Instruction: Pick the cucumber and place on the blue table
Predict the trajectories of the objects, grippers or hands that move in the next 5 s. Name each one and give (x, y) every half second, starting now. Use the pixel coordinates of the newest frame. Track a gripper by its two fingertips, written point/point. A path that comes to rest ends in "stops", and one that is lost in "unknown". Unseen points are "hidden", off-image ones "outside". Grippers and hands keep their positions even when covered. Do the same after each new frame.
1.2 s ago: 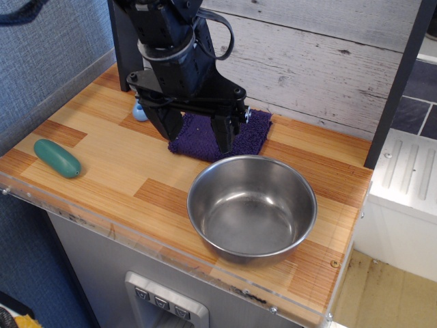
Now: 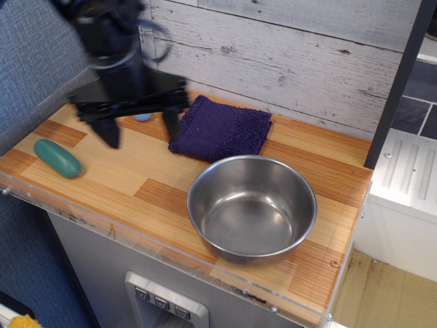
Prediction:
green toy cucumber: (57, 159) (59, 157) (61, 155) (65, 151) (79, 150) (101, 143) (160, 118) (218, 119) (231, 125) (233, 124) (234, 128)
black robot gripper: (115, 148)/(175, 141) (93, 158)/(145, 151) (70, 169)/(115, 161) (57, 176)/(91, 168) (70, 174)/(100, 169) (90, 166)/(120, 163) (145, 140)/(177, 140) (201, 138)/(231, 142) (211, 143)/(244, 148) (205, 140)/(249, 147) (203, 141)/(250, 149)

